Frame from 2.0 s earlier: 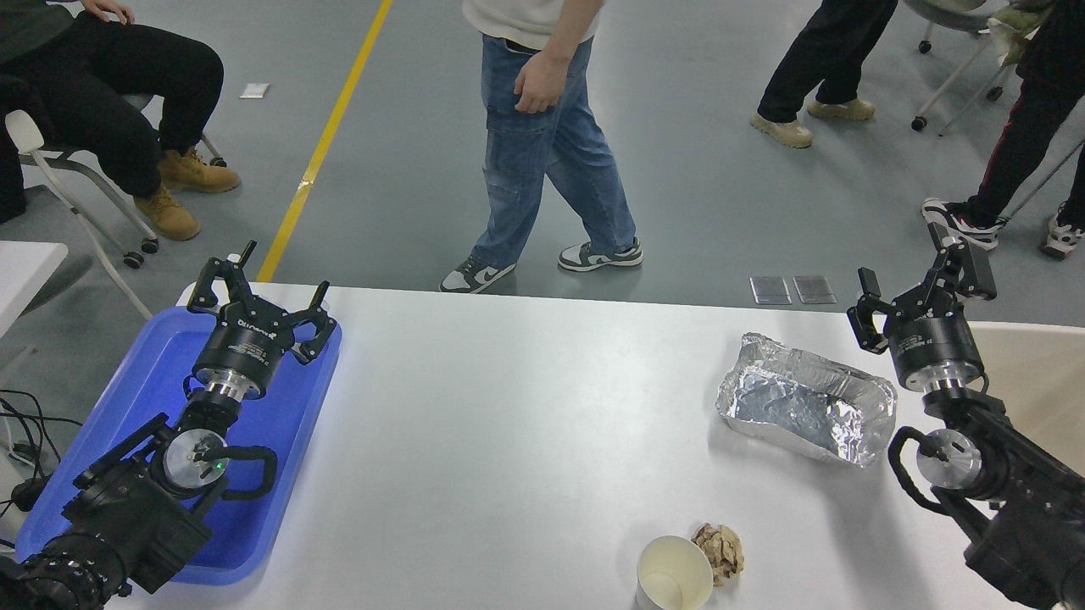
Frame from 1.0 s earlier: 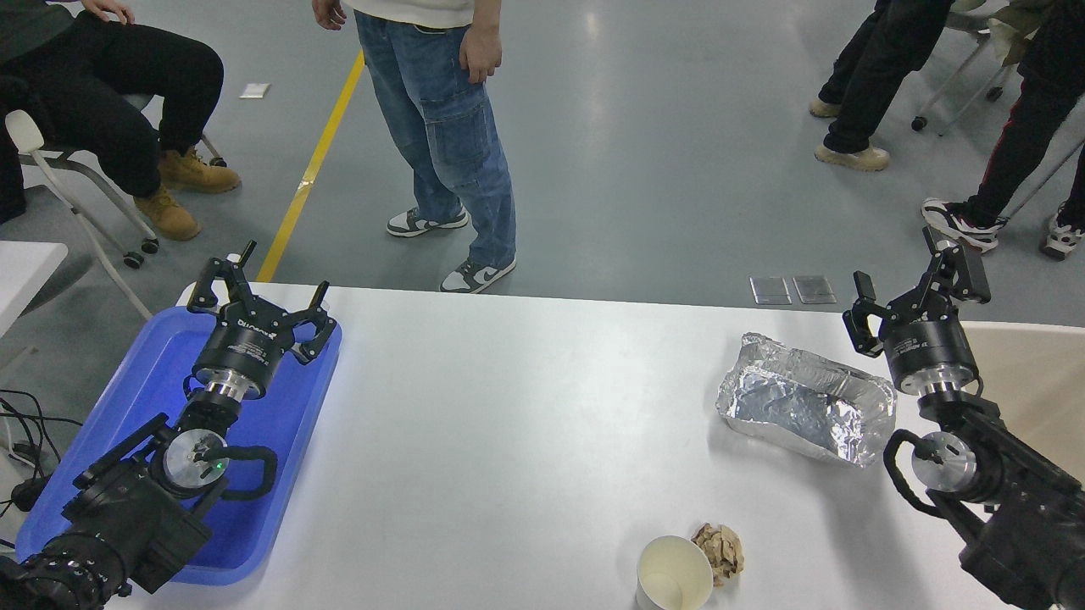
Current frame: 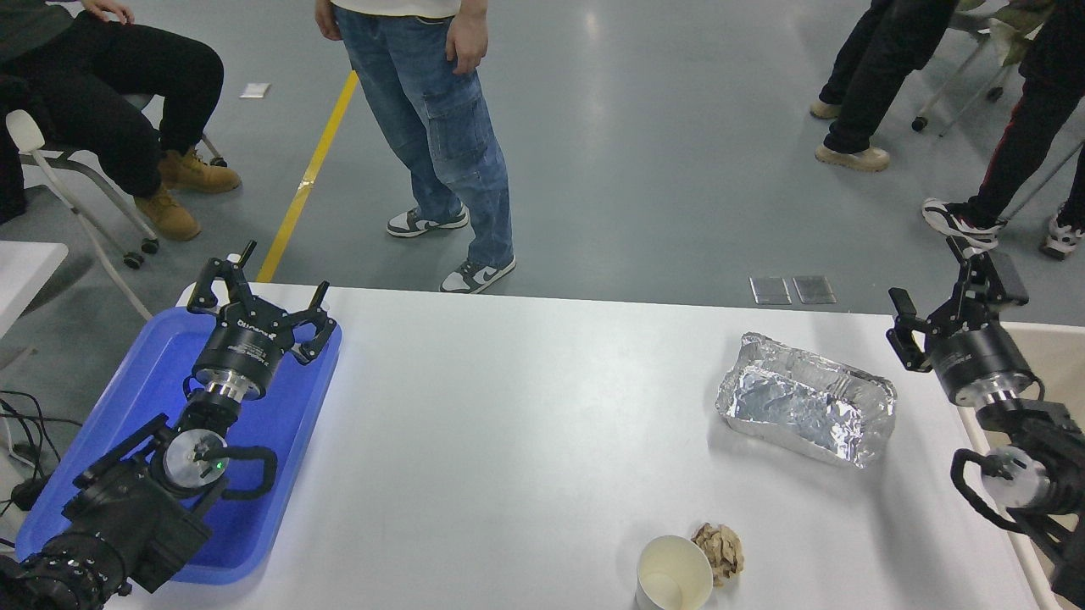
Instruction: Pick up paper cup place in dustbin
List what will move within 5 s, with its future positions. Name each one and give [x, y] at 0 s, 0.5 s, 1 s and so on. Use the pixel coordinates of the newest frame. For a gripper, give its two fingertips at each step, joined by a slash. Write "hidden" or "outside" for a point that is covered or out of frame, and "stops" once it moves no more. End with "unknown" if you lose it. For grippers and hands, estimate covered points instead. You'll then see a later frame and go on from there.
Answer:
robot's right gripper: [946, 240]/[893, 289] [931, 241]/[911, 300] [856, 359]/[890, 402] [833, 475]/[888, 496] [814, 473]/[883, 484] [784, 508]/[859, 511] [745, 541]/[818, 538] [713, 562]/[784, 564] [703, 578]/[773, 588] [698, 584]/[768, 597] [718, 594]/[722, 595]

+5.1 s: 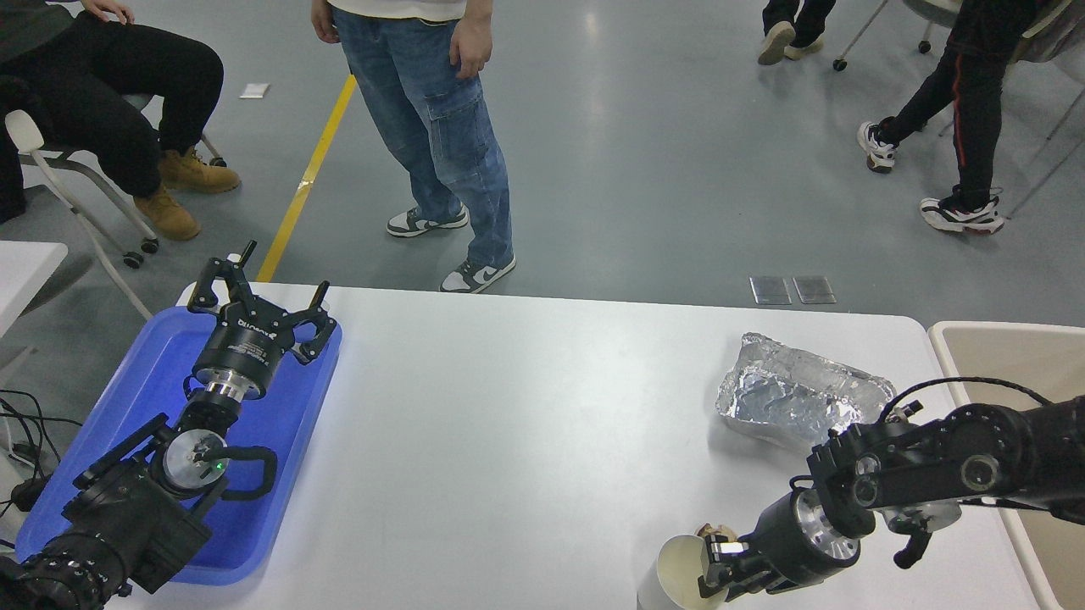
white paper cup: [681, 578] [684, 561] [695, 494] [719, 375] [746, 293] [835, 250] [992, 238] [1071, 273] hidden [1071, 429] [1061, 446]
robot's right gripper: [717, 594]/[717, 594] [705, 589]/[705, 589] [720, 510]/[720, 510] [747, 377]/[747, 377] [768, 306]/[768, 306] [845, 256]/[845, 256] [1027, 248]/[1027, 248] outside outside outside outside

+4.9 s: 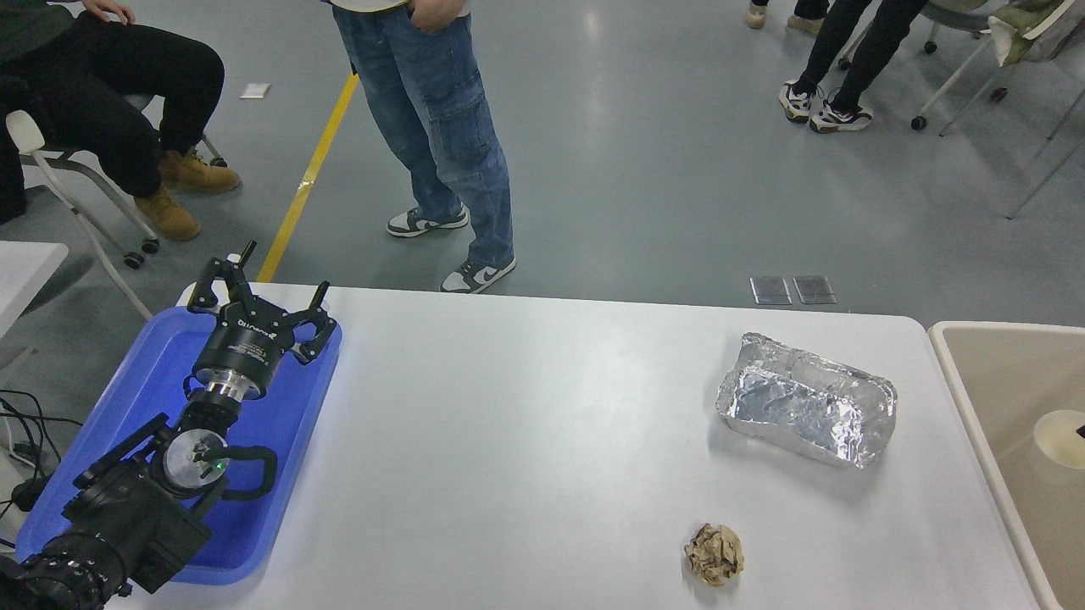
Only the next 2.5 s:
robot's right gripper: outside outside outside [986, 178]/[1053, 213] [878, 175]/[946, 200] [838, 278]/[913, 292]

